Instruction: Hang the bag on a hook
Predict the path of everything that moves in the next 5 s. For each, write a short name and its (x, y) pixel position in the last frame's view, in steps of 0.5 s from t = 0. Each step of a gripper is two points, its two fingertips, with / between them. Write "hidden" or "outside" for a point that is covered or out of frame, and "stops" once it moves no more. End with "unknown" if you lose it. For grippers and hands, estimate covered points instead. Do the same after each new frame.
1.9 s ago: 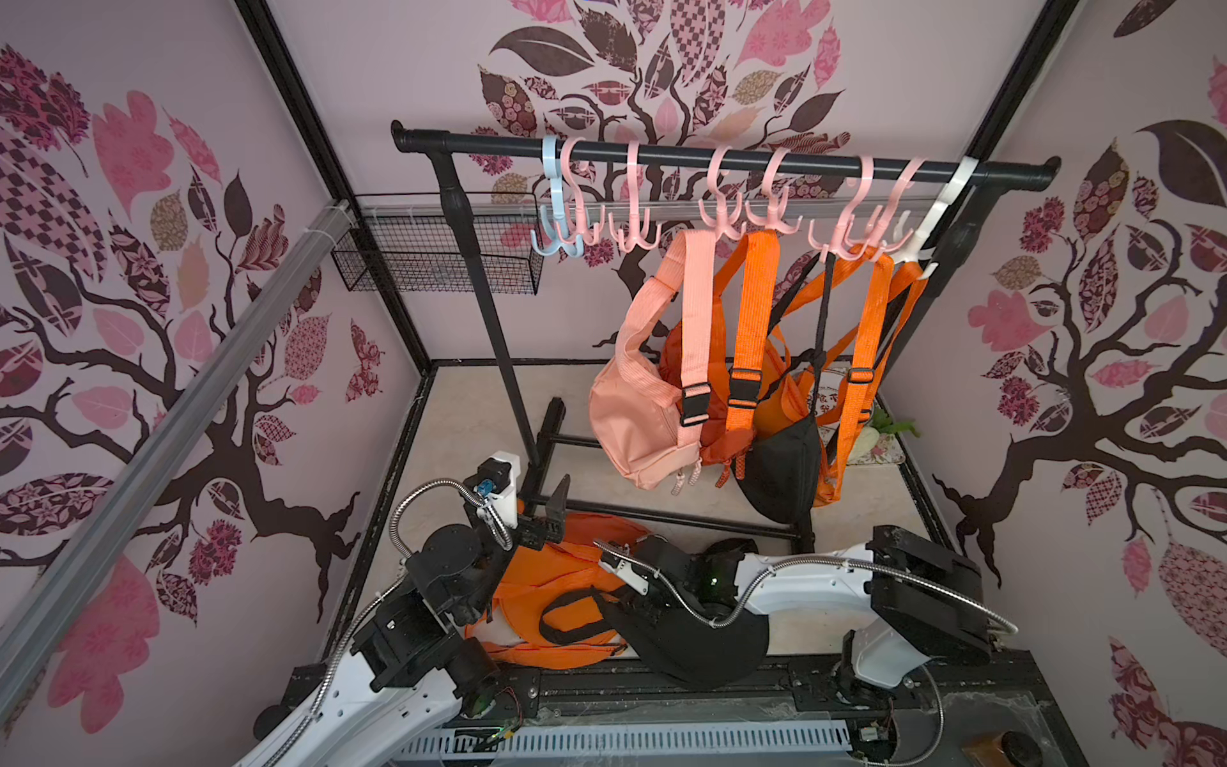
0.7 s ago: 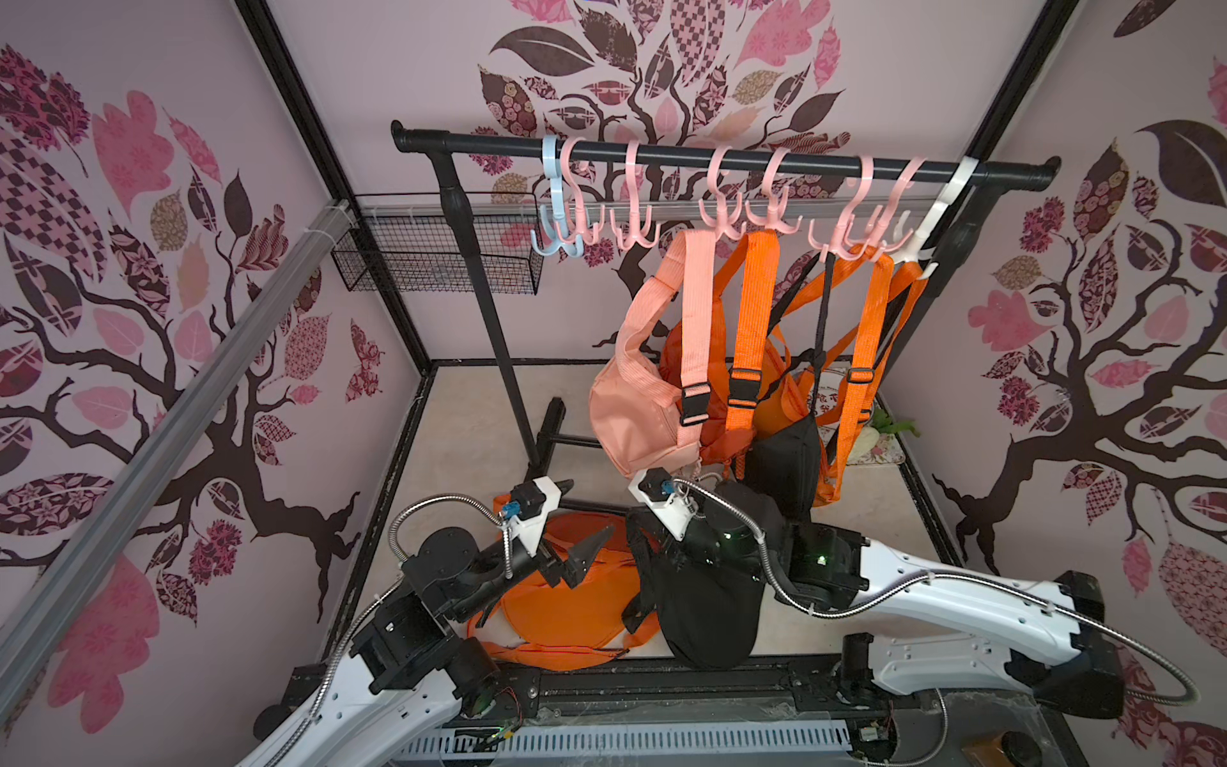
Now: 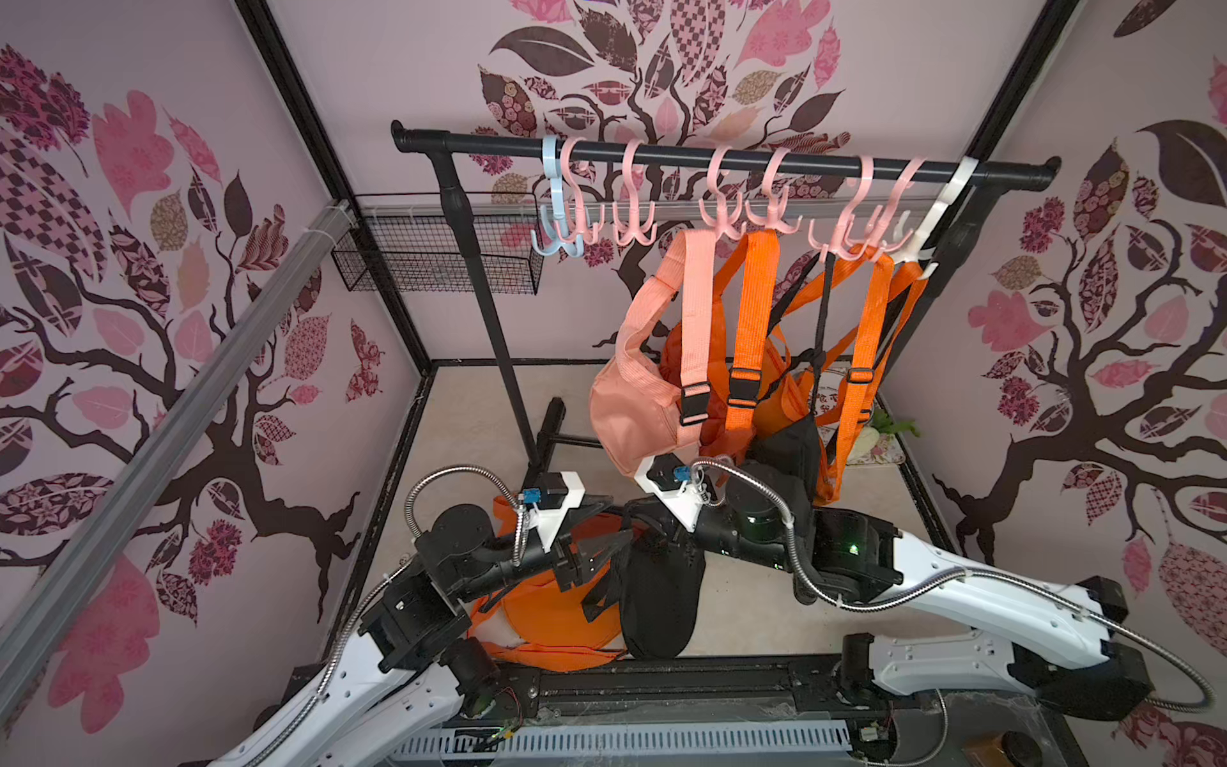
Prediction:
black sling bag: (654, 587) (644, 585) (628, 573) (620, 576) (604, 577) (655, 555) (663, 550) (649, 533) (598, 485) (559, 437) (601, 416)
robot's left gripper: (615, 500)/(633, 533) (627, 508)/(627, 509) (613, 494)/(613, 494) (602, 499)/(602, 499) (552, 476)/(583, 514) (597, 461)/(624, 506) (627, 471)/(648, 513) (641, 483)/(648, 495) (584, 380)/(584, 380) (597, 266)/(597, 266) (594, 246)/(594, 246)
robot's right gripper: (628, 509)/(628, 508) (626, 524)/(631, 512) (628, 529)/(647, 490) (626, 491)/(626, 490) (652, 453)/(652, 453) (650, 443)/(650, 443) (645, 429)/(645, 429) (640, 414)/(640, 413) (634, 366)/(634, 366) (634, 270)/(634, 269) (662, 224)/(662, 224)

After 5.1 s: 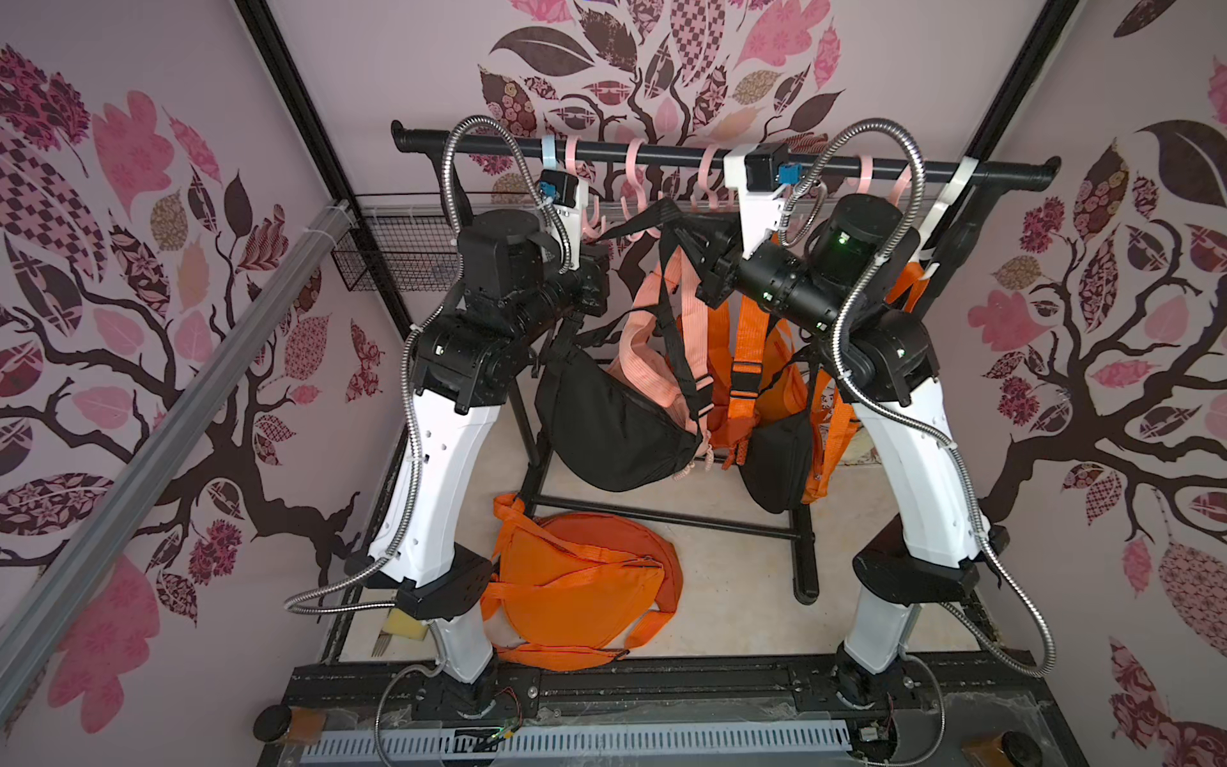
black sling bag: (610, 412) (617, 408) (619, 410) (615, 408) (614, 407) (615, 407) (609, 403) (609, 413) (617, 395) (625, 368) (629, 361)
robot's left gripper: (600, 247)/(600, 247) (602, 239)/(603, 239) (605, 246)/(606, 246) (616, 265)/(616, 265) (615, 271)/(621, 273) (588, 269)/(634, 281) (589, 274)/(647, 302) (427, 372)/(500, 375) (408, 463)/(475, 450) stops
robot's right gripper: (665, 220)/(665, 220) (660, 217)/(660, 217) (647, 237)/(647, 237) (638, 266)/(638, 265) (635, 272)/(640, 267) (633, 279)/(655, 260) (640, 271)/(670, 248) (626, 356)/(641, 306) (496, 422)/(517, 392) (544, 359)/(582, 347) (621, 350)/(661, 350)

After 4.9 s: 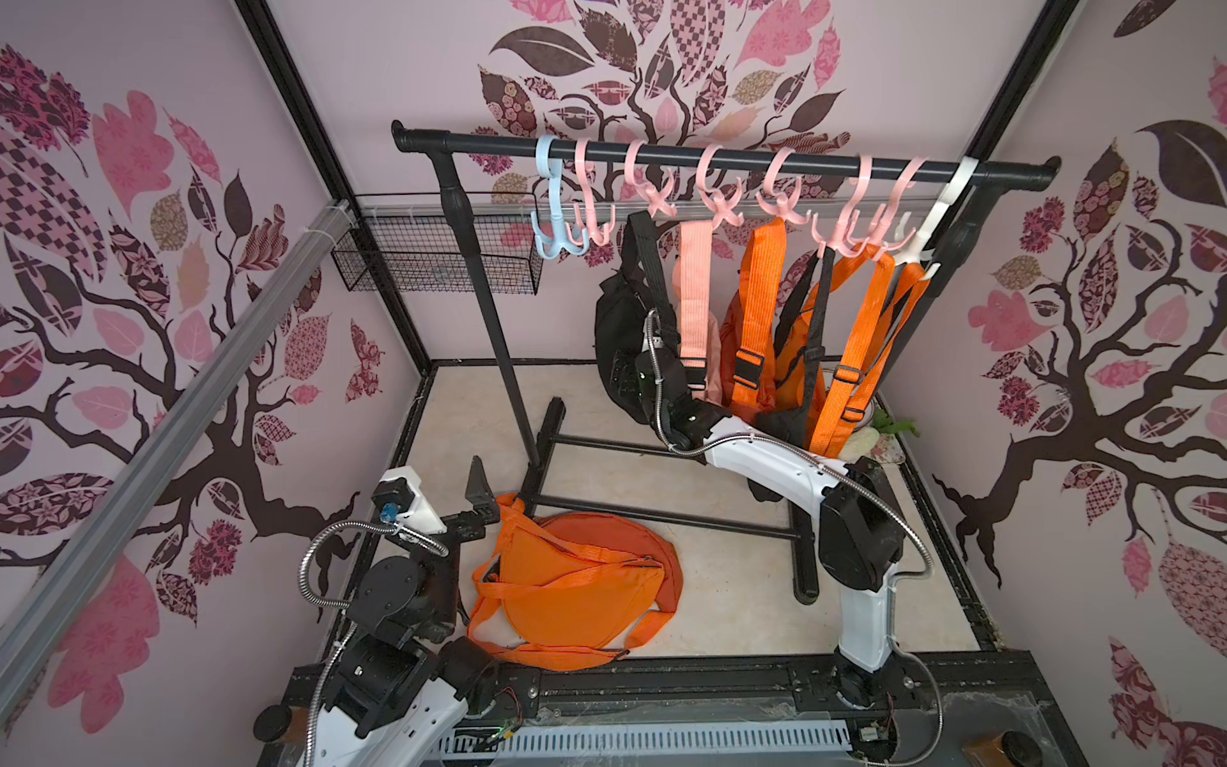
black sling bag: (633, 345) (613, 426) (640, 483) (662, 430) (681, 436) (652, 443) (631, 409) (632, 429) (634, 429) (630, 411) (634, 422)
robot's right gripper: (615, 350)/(654, 350) (629, 354)/(671, 352) (605, 429)/(638, 411) (621, 450)/(655, 432) (632, 557)/(636, 514) (628, 655)/(623, 597) (596, 656)/(604, 616) (574, 639)/(581, 604) (585, 682)/(587, 650) (583, 664)/(584, 655) (596, 627)/(596, 626)

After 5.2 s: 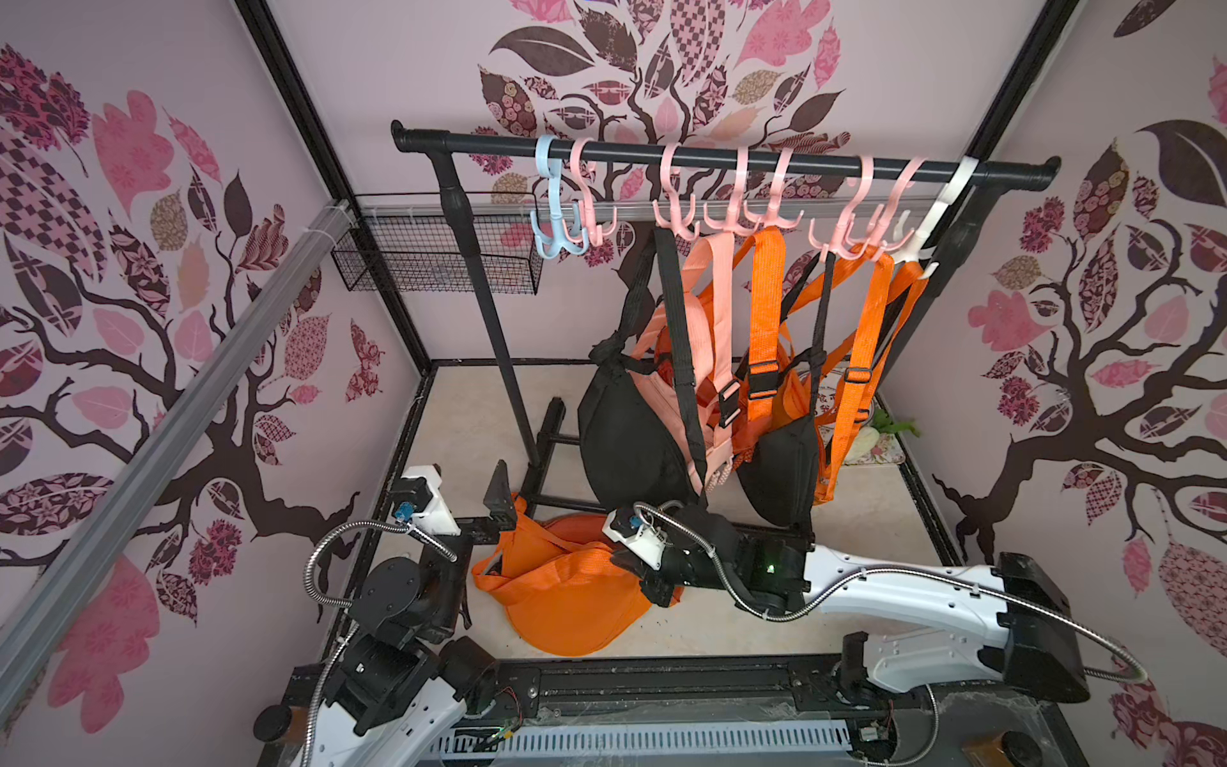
dark orange bag with cords: (600, 548) (627, 547) (659, 559) (673, 577) (677, 580) (663, 578) (601, 563) (592, 550) (593, 548) (604, 532) (609, 476)
bright orange sling bag: (573, 598) (600, 594) (627, 606) (629, 627) (628, 631) (622, 632) (602, 637) stops
robot's left gripper: (438, 464)/(502, 463) (561, 493)/(590, 527) (580, 523)/(601, 559) (584, 509)/(604, 530) (602, 512)/(621, 538) (602, 508)/(602, 508) (567, 458)/(567, 458) (554, 447)/(554, 447) (556, 448)/(556, 448) (548, 441)/(549, 441) (562, 311)/(562, 311)
robot's right gripper: (610, 564)/(610, 563) (617, 525)/(617, 524) (626, 502)/(627, 501) (642, 526)/(643, 525) (643, 549)/(643, 548) (666, 549)/(666, 548) (626, 541)/(636, 499) (581, 510)/(600, 476) (563, 506)/(581, 477) (588, 465)/(589, 465) (595, 297)/(595, 296)

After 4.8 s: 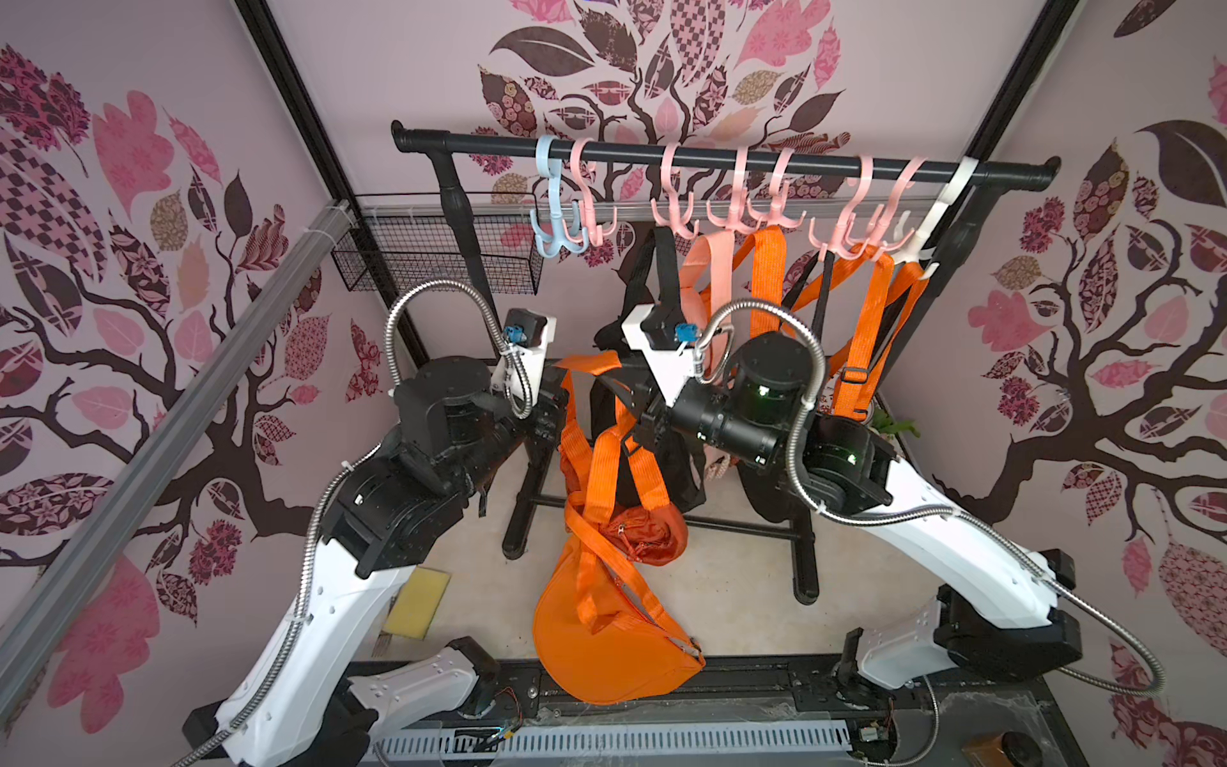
black sling bag: (637, 416) (640, 393) (645, 385) (648, 378) (650, 375) (650, 375) (647, 375) (645, 374) (643, 372) (636, 370) (629, 367)
dark orange bag with cords: (627, 504) (583, 433) (588, 421) (591, 412) (594, 409) (595, 410) (593, 411) stops
robot's left gripper: (560, 364)/(560, 364) (564, 263)/(564, 263) (576, 251)/(576, 251) (582, 243)/(582, 243) (573, 248)/(573, 248) (581, 250)/(581, 250) (574, 264)/(574, 264) (555, 251)/(555, 251) (562, 232)/(562, 232) (558, 239)/(558, 239) (567, 256)/(567, 256)
robot's right gripper: (593, 370)/(594, 370) (610, 255)/(611, 254) (613, 228)/(613, 228) (617, 218)/(617, 218) (614, 224)/(614, 224) (612, 223)/(612, 222) (608, 236)/(609, 235) (604, 251)/(604, 251) (607, 208)/(608, 208) (602, 216)/(602, 216) (596, 243)/(596, 242)

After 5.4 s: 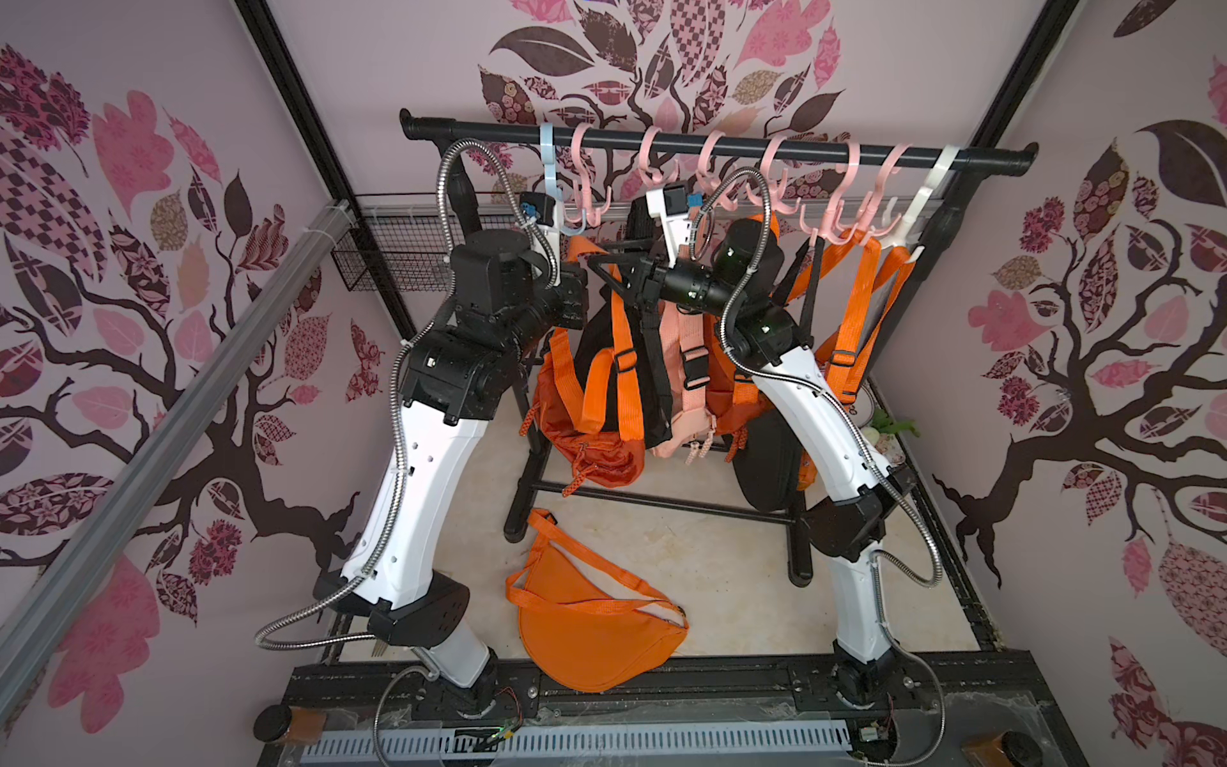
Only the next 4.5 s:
black sling bag: (623, 364) (610, 349) (622, 366) (632, 375) (628, 359) (623, 359) (596, 358) (574, 380) (580, 387) (592, 373)
dark orange bag with cords: (585, 418) (589, 408) (604, 425) (613, 434) (602, 414) (602, 414) (598, 400) (595, 405) (610, 408) (597, 407)
robot's left gripper: (571, 264)/(572, 264) (572, 268)/(572, 268) (563, 279)/(590, 288) (592, 285)/(593, 285) (563, 249)/(565, 250) (563, 249)/(564, 249) (571, 257)/(572, 258) (565, 252)/(567, 252) (587, 267)/(588, 268) (559, 280)/(592, 285)
robot's right gripper: (589, 259)/(597, 247) (591, 267)/(591, 266) (621, 239)/(621, 239) (626, 220)/(626, 220) (614, 216)/(614, 216) (621, 208)/(621, 207) (606, 237)/(606, 237) (610, 257)/(610, 257) (617, 275)/(623, 269) (640, 274)/(655, 256)

